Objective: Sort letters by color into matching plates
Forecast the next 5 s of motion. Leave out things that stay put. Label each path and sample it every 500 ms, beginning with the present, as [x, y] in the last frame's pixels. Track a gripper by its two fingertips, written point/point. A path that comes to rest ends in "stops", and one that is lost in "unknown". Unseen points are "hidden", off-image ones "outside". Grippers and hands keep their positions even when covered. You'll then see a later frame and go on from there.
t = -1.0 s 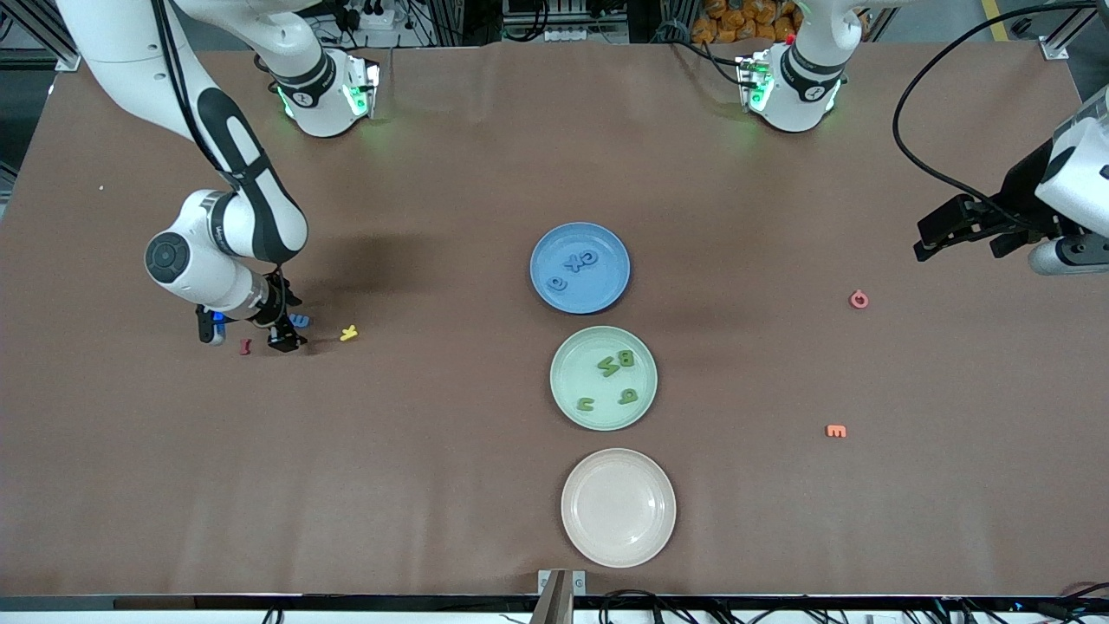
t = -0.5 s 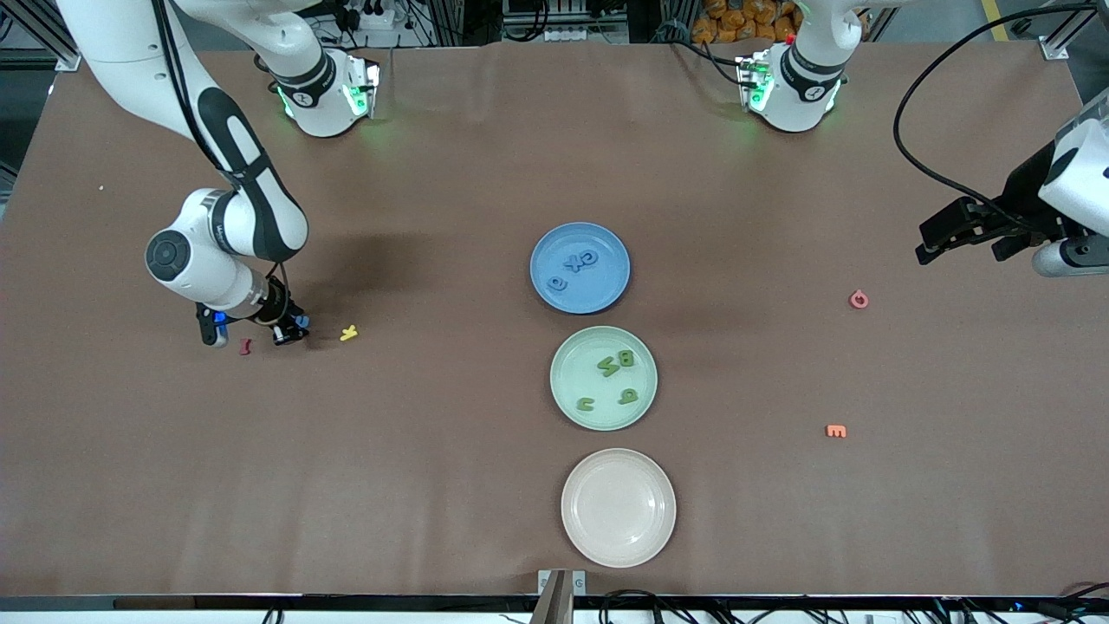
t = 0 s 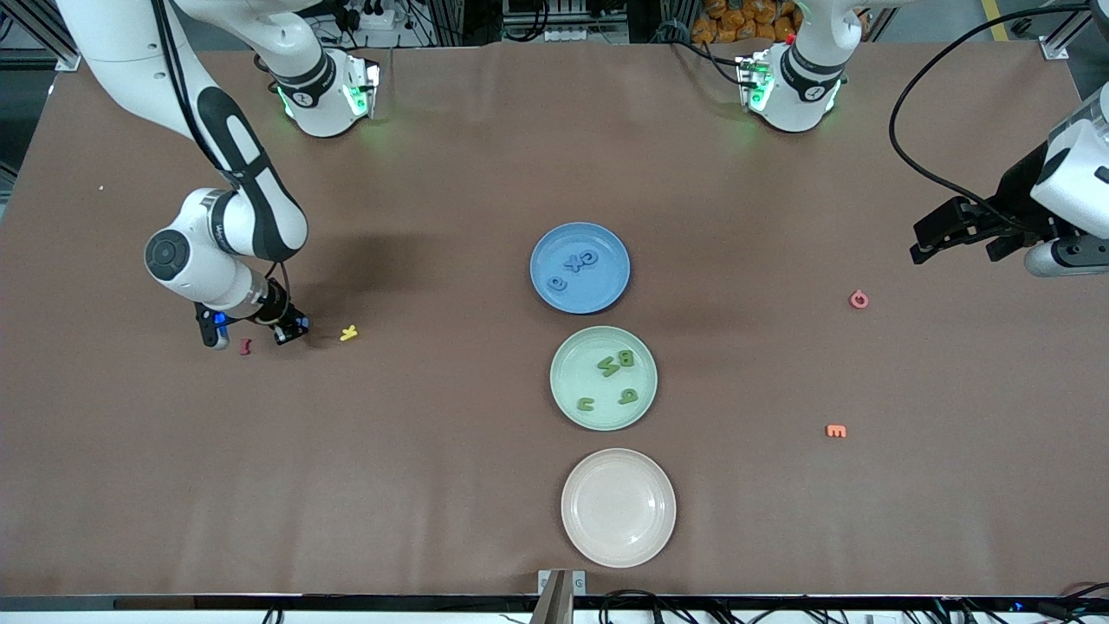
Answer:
small blue letter: [300, 321] [300, 321] [297, 323] [293, 328] [288, 339] [309, 348] [348, 348] hidden hidden hidden hidden
robot's right gripper: [299, 317]/[303, 330] [298, 318]/[303, 329] [295, 319]/[303, 328] [292, 321]/[301, 329] [279, 327]/[292, 331] [301, 344]/[316, 345] [384, 330]/[399, 326] [481, 295]/[494, 288] [551, 269]/[561, 260] [559, 266]/[581, 246] [504, 318]/[540, 289]

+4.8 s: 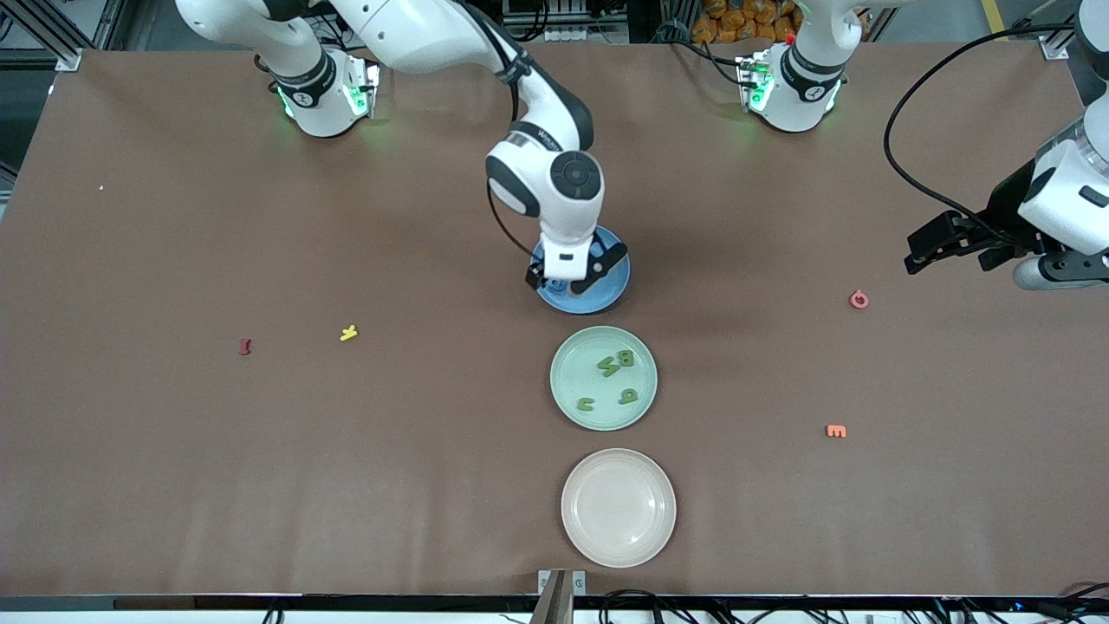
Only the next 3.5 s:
robot's right gripper: [544, 281]/[576, 253] [443, 357]/[485, 330] [297, 407]/[351, 389] [164, 381]/[227, 375] [78, 286]/[150, 283] [27, 205]/[102, 209] [28, 220]/[100, 231] [50, 233]/[118, 244]

